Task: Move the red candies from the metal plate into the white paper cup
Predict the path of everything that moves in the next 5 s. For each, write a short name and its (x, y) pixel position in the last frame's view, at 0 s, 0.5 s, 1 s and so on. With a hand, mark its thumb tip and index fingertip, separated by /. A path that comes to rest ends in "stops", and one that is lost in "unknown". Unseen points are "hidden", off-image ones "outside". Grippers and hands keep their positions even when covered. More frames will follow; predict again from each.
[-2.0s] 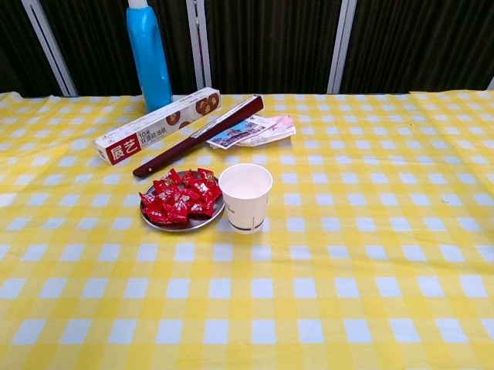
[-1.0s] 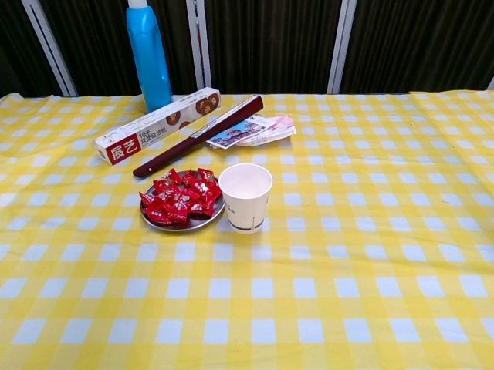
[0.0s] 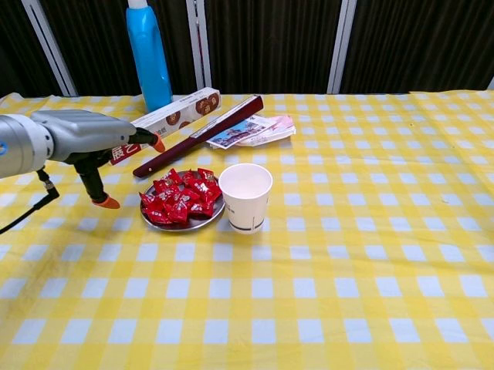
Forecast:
red wrapped candy: (177, 211) (181, 214) (183, 216) (183, 226) (181, 237) stops
red wrapped candy: (151, 202) (154, 202) (153, 202) (150, 202) (145, 200) (149, 195) (151, 193) stops
red wrapped candy: (190, 181) (191, 181) (187, 188) (183, 191) (178, 193) (174, 196) (178, 177) (206, 161) (243, 174) (241, 203) (241, 203)
red wrapped candy: (188, 197) (189, 199) (188, 202) (188, 205) (188, 211) (186, 205) (181, 210) stops
red wrapped candy: (201, 188) (202, 188) (200, 188) (197, 190) (190, 190) (185, 192) (178, 191) stops
red wrapped candy: (157, 215) (159, 214) (159, 213) (155, 211) (149, 207) stops
red wrapped candy: (207, 179) (210, 182) (209, 187) (206, 187) (201, 188) (196, 189) stops
red wrapped candy: (165, 210) (169, 214) (170, 216) (171, 213) (164, 210) (156, 219) (161, 216) stops
five-fingered robot hand: (119, 207)/(164, 151) (151, 219)/(192, 167) (165, 226)/(200, 182) (166, 222)/(195, 186) (169, 214)/(188, 188) (172, 204)/(183, 190) (175, 182)/(182, 171) (204, 166)/(211, 156) (239, 177)/(245, 166) (221, 174)/(243, 143) (135, 209)/(171, 170)

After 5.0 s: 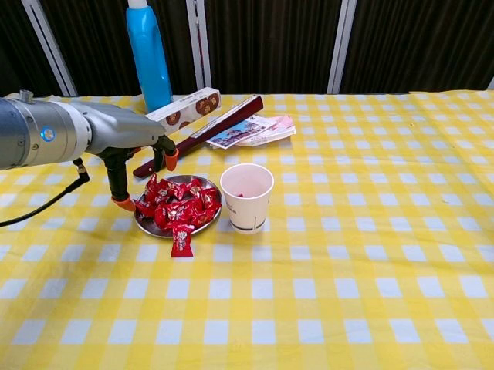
red wrapped candy: (182, 240) (182, 242) (180, 250) stops
red wrapped candy: (151, 189) (151, 189) hidden hidden (142, 194) (130, 193) stops
red wrapped candy: (179, 210) (179, 211) (181, 212) (180, 212) (179, 213) (181, 210) (180, 181) (202, 157) (240, 161) (255, 161) (250, 171)
red wrapped candy: (178, 190) (179, 191) (181, 193) (178, 193) (173, 193) (174, 190) (173, 160) (194, 135) (231, 145) (241, 159) (229, 168)
red wrapped candy: (193, 188) (192, 188) (189, 189) (184, 187) stops
red wrapped candy: (208, 197) (207, 200) (200, 208) (196, 212) (194, 210) (200, 205) stops
red wrapped candy: (203, 217) (201, 219) (194, 224) (189, 226) (188, 226) (197, 222) stops
five-fingered robot hand: (135, 209)/(171, 170) (153, 219)/(194, 183) (165, 230)/(202, 199) (167, 231)/(199, 203) (170, 221)/(187, 204) (176, 215)/(178, 202) (175, 184)/(177, 169) (197, 160)/(198, 146) (235, 169)/(237, 154) (250, 180)/(255, 162) (246, 182)/(255, 167)

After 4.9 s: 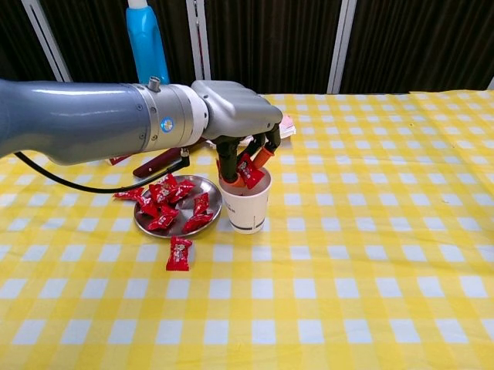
red wrapped candy: (249, 171) (254, 173) (246, 196) stops
red wrapped candy: (229, 167) (227, 169) (231, 171) (235, 172) (249, 190) stops
red wrapped candy: (160, 195) (160, 195) (160, 195) (160, 195) (160, 195) (160, 195) (160, 195) (165, 197) (166, 199) (165, 203) (164, 210)
red wrapped candy: (181, 190) (181, 190) (181, 190) (181, 190) (181, 190) (181, 190) (181, 190) (187, 191) (193, 192) stops
red wrapped candy: (163, 220) (163, 220) (163, 220) (163, 220) (163, 220) (163, 220) (163, 220) (164, 219) (163, 219) (165, 219) (174, 222)
five-fingered robot hand: (245, 183)/(254, 167) (249, 180)/(259, 165) (256, 174)/(273, 155) (259, 162)/(279, 138) (251, 162)/(274, 135) (174, 188)/(204, 156) (151, 209)/(182, 180) (154, 224)/(183, 195) (157, 225)/(183, 196) (158, 229)/(184, 204) (165, 229)/(178, 210)

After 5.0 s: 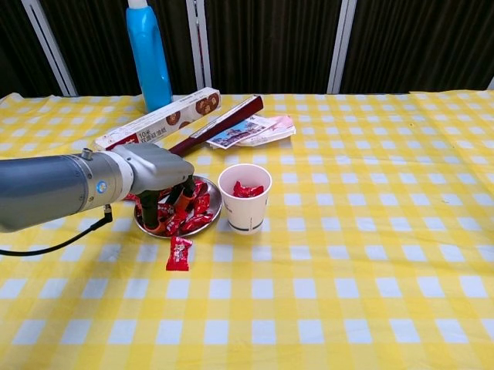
red wrapped candy: (129, 193) (129, 193) (129, 193) (129, 193) (129, 193) (129, 193) (129, 193) (129, 193) (129, 193) (128, 192) (119, 140)
red wrapped candy: (164, 210) (162, 210) (170, 181) (202, 147) (227, 174) (242, 191) stops
five-fingered robot hand: (165, 229)/(178, 210) (170, 220)/(171, 209) (178, 190)/(177, 183) (209, 155)/(210, 144) (233, 172)/(243, 154) (225, 171)/(243, 146) (164, 165)/(182, 140) (124, 190)/(138, 169) (129, 201)/(138, 186) (133, 200)/(136, 191) (126, 147)/(128, 138)

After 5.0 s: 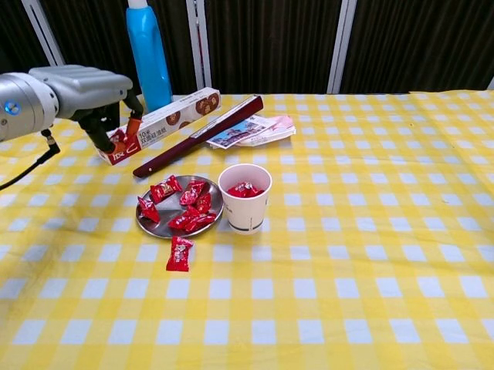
red wrapped candy: (179, 254) (179, 254) (179, 254) (179, 254) (179, 254) (179, 254) (179, 254) (180, 254) (181, 257) (206, 191) (237, 177)
red wrapped candy: (119, 140) (206, 148) (234, 164) (242, 176) stops
red wrapped candy: (251, 193) (251, 193) (254, 187) (256, 183) stops
five-fingered robot hand: (126, 147)/(128, 138) (210, 157)/(214, 146) (236, 172)/(247, 152) (234, 179)/(254, 149) (197, 197)/(234, 166) (171, 233)/(209, 212) (163, 254)/(196, 238) (169, 261)/(190, 248) (174, 261)/(183, 253) (199, 197)/(205, 186) (232, 181)/(238, 171)

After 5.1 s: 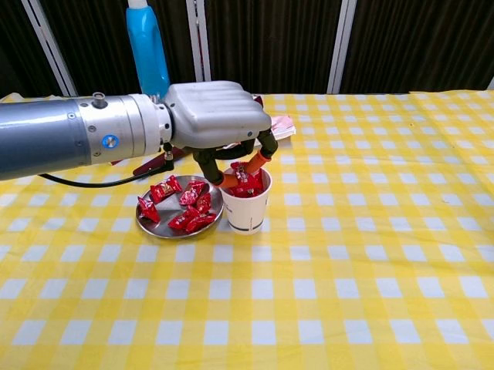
red wrapped candy: (243, 177) (242, 192) stops
red wrapped candy: (148, 210) (148, 210) (148, 210) (148, 210) (151, 209) (157, 208) (162, 207) (163, 206) (164, 192) (169, 159) (227, 146)
red wrapped candy: (165, 189) (165, 189) (165, 189) (165, 189) (165, 189) (170, 187) (171, 186) (169, 189) (171, 189) (180, 185) (180, 185)
red wrapped candy: (203, 203) (203, 203) (203, 203) (203, 203) (205, 202) (210, 199) stops
red wrapped candy: (201, 222) (201, 222) (201, 222) (201, 222) (204, 220) (208, 218) (210, 217) (209, 217) (208, 217) stops
red wrapped candy: (183, 219) (183, 219) (183, 219) (183, 219) (186, 217) (191, 214) stops
five-fingered robot hand: (239, 181)/(245, 171) (236, 189)/(273, 158) (189, 144)/(221, 104) (143, 193)/(172, 164) (137, 220)/(163, 195) (146, 215)/(169, 192) (155, 212)/(175, 190) (164, 216)/(177, 199) (167, 203)/(173, 194) (175, 166)/(178, 161) (232, 156)/(235, 150)

